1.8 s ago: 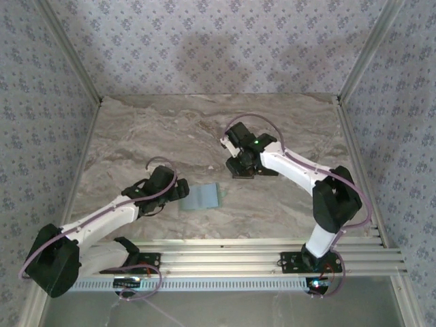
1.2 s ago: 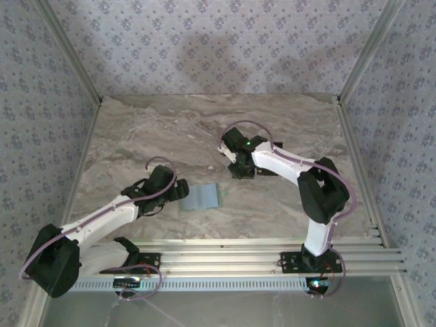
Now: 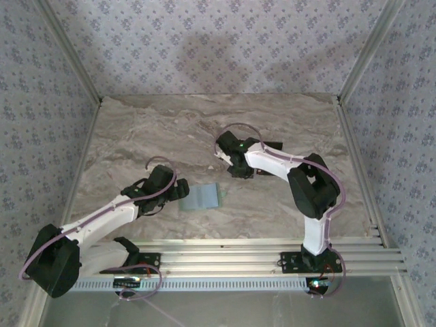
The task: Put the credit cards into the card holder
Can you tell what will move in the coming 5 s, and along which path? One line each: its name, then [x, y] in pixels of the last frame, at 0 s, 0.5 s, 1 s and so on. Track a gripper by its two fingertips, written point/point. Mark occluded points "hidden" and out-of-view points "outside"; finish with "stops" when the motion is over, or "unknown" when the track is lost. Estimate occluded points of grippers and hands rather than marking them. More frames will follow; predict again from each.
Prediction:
black credit card: [243, 174] [239, 172] [237, 171] [233, 166] [218, 174] [207, 184] [205, 192] [207, 196] [207, 194] [206, 192] [206, 190]
robot's left gripper: [160, 193]/[183, 186] [161, 193]/[183, 186] [161, 193]/[183, 186] [160, 193]/[183, 186] [159, 194]/[182, 189] [160, 199]/[184, 197] [160, 198]/[184, 198] [159, 199]/[183, 199] [157, 203]/[180, 201] [157, 203]/[180, 201] [159, 194]/[183, 193]
robot's right gripper: [242, 170]/[245, 165] [243, 167]/[243, 167] [241, 168]/[241, 167] [236, 163]/[236, 163] [223, 161]/[224, 161] [213, 189]/[214, 189] [206, 190]/[206, 190] [212, 196]/[212, 196] [211, 194]/[211, 194] [209, 191]/[209, 191] [209, 189]/[209, 189]

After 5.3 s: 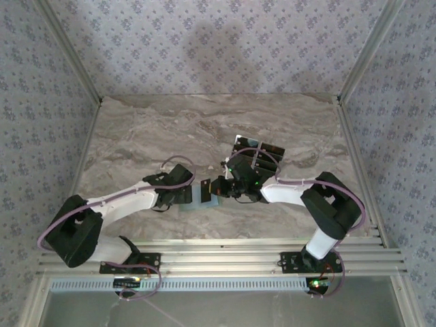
black credit card: [207, 190] [209, 191] [205, 192] [203, 193] [205, 191] [203, 193] [202, 195] stops

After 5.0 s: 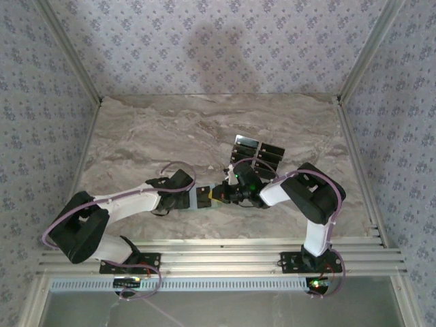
black credit card: [204, 197] [202, 196] [199, 197] [197, 197] [195, 197] [195, 197] [195, 197] [192, 198] stops
robot's left gripper: [159, 201]/[181, 200] [159, 201]/[181, 200] [159, 201]/[181, 200] [159, 201]/[181, 200] [152, 197]/[176, 193] [146, 204]/[170, 199] [144, 208]/[168, 202] stops
robot's right gripper: [210, 196]/[210, 196] [208, 196]/[208, 196] [206, 196]/[206, 196] [201, 196]/[201, 197] [201, 192]/[208, 194] [204, 193]/[205, 193] [204, 197]/[204, 197] [197, 198]/[197, 198] [196, 197]/[197, 197] [199, 197]/[200, 197] [201, 198]/[201, 198]

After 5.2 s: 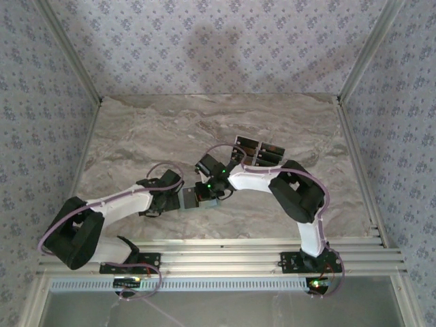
robot's left gripper: [147, 208]/[171, 203] [147, 208]/[171, 203] [147, 207]/[171, 203] [148, 205]/[172, 201] [153, 203]/[176, 199] [153, 203]/[176, 199] [153, 203]/[177, 199] [153, 195]/[177, 190] [152, 196]/[176, 191] stops

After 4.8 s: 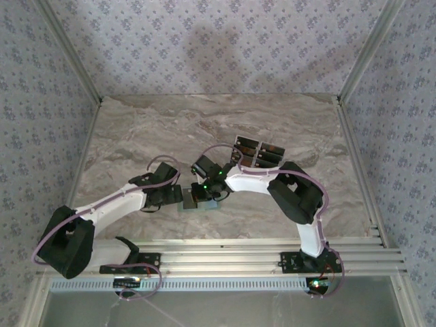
robot's left gripper: [152, 200]/[175, 195] [151, 202]/[175, 197] [150, 206]/[173, 201] [151, 206]/[174, 201] [149, 202]/[173, 197] [151, 199]/[175, 194] [153, 200]/[178, 196] [163, 199]/[187, 197] [169, 199]/[193, 197] [167, 199]/[192, 198] [173, 204]/[196, 204]
robot's right gripper: [195, 199]/[196, 199] [196, 198]/[197, 198] [198, 200]/[199, 200] [197, 201]/[198, 201] [196, 194]/[205, 192] [200, 190]/[210, 186] [203, 192]/[214, 189] [196, 192]/[206, 190] stops

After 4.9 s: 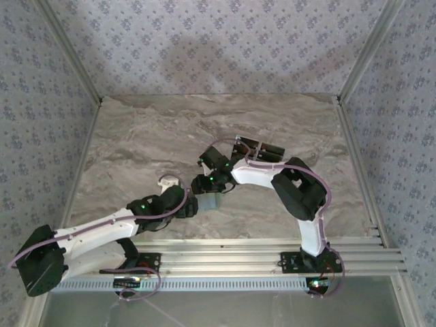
robot's left gripper: [169, 203]/[193, 202] [176, 203]/[199, 205] [178, 198]/[201, 200] [174, 200]/[198, 202] [172, 202]/[196, 204] [171, 204]/[195, 205] [167, 200]/[191, 200] [151, 198]/[176, 194] [151, 200]/[176, 196] [155, 201]/[179, 196] [156, 196]/[181, 191]
robot's right gripper: [195, 192]/[205, 191] [195, 192]/[205, 191] [195, 191]/[205, 191] [197, 192]/[207, 192] [202, 196]/[213, 196] [200, 196]/[211, 196] [197, 195]/[207, 195] [181, 193]/[192, 193] [179, 197]/[190, 197] [207, 160]/[218, 159] [256, 169]/[266, 164]

